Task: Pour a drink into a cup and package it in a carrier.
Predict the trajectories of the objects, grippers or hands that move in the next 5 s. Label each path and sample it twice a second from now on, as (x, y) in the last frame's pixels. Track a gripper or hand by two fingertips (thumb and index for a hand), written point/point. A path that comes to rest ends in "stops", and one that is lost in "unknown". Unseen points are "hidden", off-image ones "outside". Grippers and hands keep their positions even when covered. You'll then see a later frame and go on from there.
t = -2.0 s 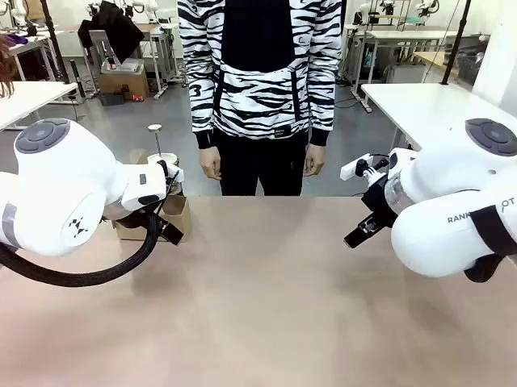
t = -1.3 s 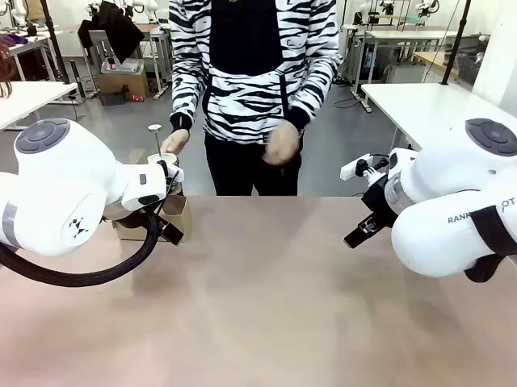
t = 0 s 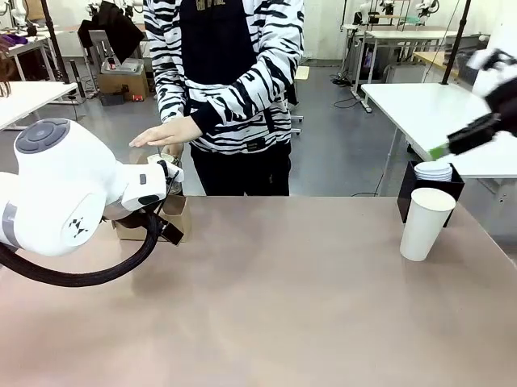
glass French press: (166, 179) (166, 179) (166, 179) (188, 162) (210, 144) (222, 133) (218, 135) (219, 141) (229, 140) (241, 136) (252, 132)
hand on the left: (166, 155)/(172, 161) (166, 155)/(172, 161) (166, 157)/(172, 164) (188, 138)/(188, 146) (210, 119)/(203, 129) (221, 105)/(212, 116) (214, 105)/(205, 117) (213, 109)/(204, 123) (223, 107)/(214, 123) (235, 104)/(226, 121) (247, 100)/(238, 118)
hand on the right: (149, 143)/(130, 145) (152, 149)/(133, 148) (159, 160)/(146, 156) (184, 138)/(171, 136) (208, 116)/(196, 116) (222, 102)/(209, 103) (217, 103)/(203, 104) (220, 107)/(205, 109) (234, 105)/(219, 107) (247, 101)/(233, 102) (261, 97)/(248, 96)
robot's right gripper: (449, 141)/(432, 154) (464, 160)/(457, 177) (474, 161)/(466, 176) (502, 175)/(496, 191) (468, 209)/(468, 226) (463, 212)/(464, 229) (435, 213)/(436, 229) (421, 216)/(422, 232) (407, 215)/(409, 231) (405, 212)/(407, 226) (407, 211)/(409, 225)

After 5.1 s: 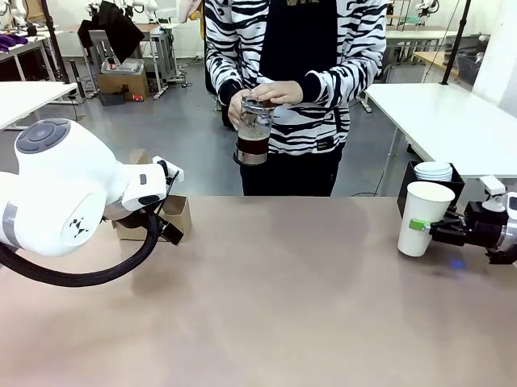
glass French press: (254, 131) (261, 132) (268, 133) (275, 134) (284, 136) (287, 137) (289, 138) (289, 137) (290, 135) (274, 143) (237, 155)
white paper cup: (423, 218) (385, 204) (347, 191) (316, 181) stops
hand on the left: (250, 99)/(241, 118) (255, 102)/(247, 119) (260, 105)/(253, 121) (268, 108)/(262, 122) (285, 109)/(278, 122) (296, 109)/(288, 121) (302, 112)/(292, 121) (306, 111)/(296, 120) (309, 110)/(300, 118) (283, 112)/(274, 123) (235, 122)/(225, 133)
hand on the right: (263, 96)/(250, 95) (269, 94)/(262, 98) (275, 92)/(274, 101) (283, 91)/(288, 104) (295, 97)/(308, 111) (300, 101)/(317, 117) (302, 103)/(318, 122) (304, 103)/(321, 123) (306, 103)/(323, 124) (285, 108)/(294, 122) (243, 119)/(232, 124)
robot's right gripper: (407, 207)/(409, 220) (360, 170)/(357, 176) (313, 169)/(306, 174) (309, 175)/(301, 181) stops

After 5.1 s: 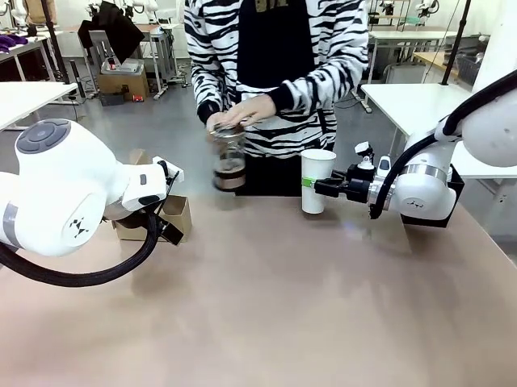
glass French press: (229, 157) (190, 170) (166, 178) stops
white plastic lid: hidden hidden hidden hidden hidden hidden (399, 90) (359, 121) (319, 152) stops
hand on the left: (225, 123)/(215, 135) (192, 141)/(190, 151) (179, 166)/(180, 174) (211, 191)/(207, 197) (243, 193)/(238, 199) (254, 191)/(249, 196) (274, 177)/(276, 184) (291, 185)/(294, 199) (304, 197)/(305, 216) (307, 198)/(305, 213) (267, 192)/(266, 204)
hand on the right: (234, 121)/(220, 125) (192, 139)/(178, 142) (222, 150)/(214, 156) (324, 153)/(329, 163) (389, 141)/(400, 151) (428, 153)/(441, 163) (398, 93)/(410, 103) (347, 110)/(355, 123) (304, 144)/(309, 159) (301, 149)/(306, 163) (317, 157)/(320, 168)

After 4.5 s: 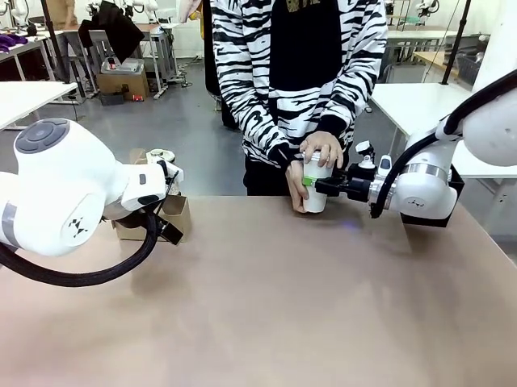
glass French press: (166, 178) (166, 178) (166, 178) (166, 178) (167, 177) (238, 155) (326, 127) (395, 105) hidden hidden hidden
white paper cup: (317, 181) (317, 181) (317, 181) (317, 177) (317, 173) (333, 133) (353, 85) (365, 83) stops
white plastic lid: (320, 154) (320, 154) (320, 154) (320, 150) (321, 145) (338, 98) (359, 40) (372, 33) stops
hand on the left: (307, 198)/(305, 213) (267, 192)/(266, 204) (226, 187)/(227, 195) (200, 172)/(202, 180) (177, 154)/(181, 165) (238, 133)/(239, 145) (321, 111)/(317, 124) (380, 87)/(380, 98) outside outside outside
hand on the right: (301, 149)/(306, 163) (317, 157)/(320, 168) (333, 165)/(333, 173) (331, 162)/(332, 170) (325, 157)/(326, 165) outside outside outside outside outside outside
robot's left gripper: (178, 242)/(151, 224) (178, 242)/(151, 224) (178, 242)/(151, 224) (178, 242)/(151, 224) (178, 242)/(151, 224) (178, 241)/(151, 224) (178, 241)/(151, 224) (178, 241)/(151, 224) (178, 241)/(151, 224) (178, 241)/(151, 224) (166, 216)/(136, 200)
robot's right gripper: (310, 174)/(302, 180) (309, 174)/(302, 180) (309, 174)/(302, 180) (309, 174)/(302, 180) (310, 171)/(302, 178) (317, 130)/(309, 139) (341, 78)/(332, 88) (352, 77)/(342, 88) stops

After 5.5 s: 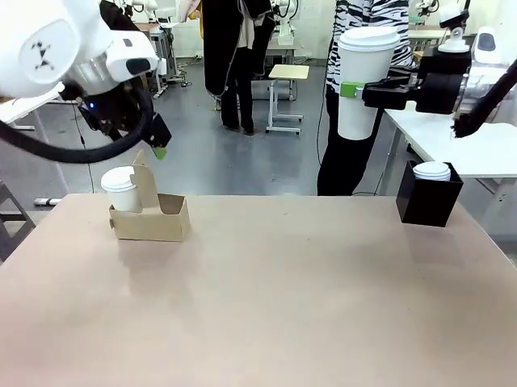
brown cardboard cup carrier: (150, 210) (150, 210) (150, 210) (150, 210) (150, 210) (151, 208) (154, 204) (163, 204) (197, 219) (232, 234) (253, 250)
white paper cup with lid: (127, 199) (127, 199) (127, 199) (127, 199) (127, 199) (128, 197) (130, 191) (139, 190) (173, 205) (207, 220) (228, 237)
hand on the left: outside outside outside (258, 125)/(255, 132) (254, 126)/(253, 133) (245, 131)/(244, 137) (230, 140)/(229, 147) (219, 151)/(219, 157) (226, 163)/(225, 170) (232, 176)/(231, 183) (223, 187)/(220, 194)
hand on the right: outside outside outside (326, 119)/(325, 125) (320, 128)/(318, 134) (314, 136)/(311, 142) (308, 142)/(307, 148) (305, 148)/(305, 155) (314, 159)/(313, 167) (322, 170)/(321, 178) (320, 175)/(319, 183)
robot's left gripper: (162, 155)/(124, 143) (159, 152)/(122, 147) (163, 155)/(126, 152) (157, 160)/(136, 159) (149, 165)/(139, 164) (144, 166)/(143, 166) (145, 166)/(144, 166) (153, 149)/(152, 149) (190, 152)/(189, 151) (237, 177)/(236, 177) (259, 196)/(258, 196)

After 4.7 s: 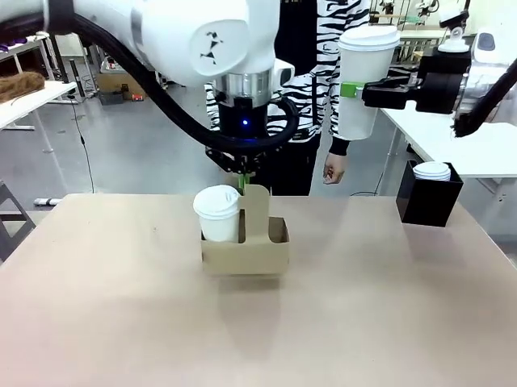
white paper cup: (363, 85) (363, 85) (363, 85) (358, 91) (354, 97) (340, 117) (326, 141) (313, 164) (301, 179) (290, 193) (282, 209)
white plastic lid: (370, 37) (370, 37) (370, 37) (365, 44) (360, 51) (344, 74) (329, 101) (315, 128) (304, 143) (293, 157) (286, 174)
brown cardboard cup carrier: (246, 239) (258, 257) (258, 262) stops
white paper cup with lid: (221, 226) (233, 244) (233, 252) stops
hand on the left: (235, 181)/(233, 188) (216, 191)/(212, 198) (214, 193)/(209, 200) (225, 191)/(220, 199) (235, 190)/(231, 197) (242, 189)/(238, 197) stops
hand on the right: (326, 175)/(325, 183) (316, 175)/(315, 182) (319, 183)/(317, 190) (323, 184)/(322, 191) (328, 184)/(326, 192) stops
robot's left gripper: (250, 185)/(249, 185) (261, 203)/(260, 203) (261, 212)/(260, 212) (270, 210)/(254, 210) (279, 193)/(245, 193) (266, 164)/(221, 159) (188, 164)/(151, 147) (180, 168)/(148, 148) (165, 173)/(137, 153) (137, 197)/(123, 171) (138, 197)/(123, 170)
robot's right gripper: (351, 78)/(341, 88) (351, 78)/(341, 88) (351, 78)/(341, 88) (351, 78)/(341, 88) (351, 78)/(341, 88) (321, 114)/(320, 125) (295, 155)/(305, 171) (294, 158)/(303, 175) (285, 166)/(296, 183) (269, 179)/(283, 195) (263, 202)/(278, 217)

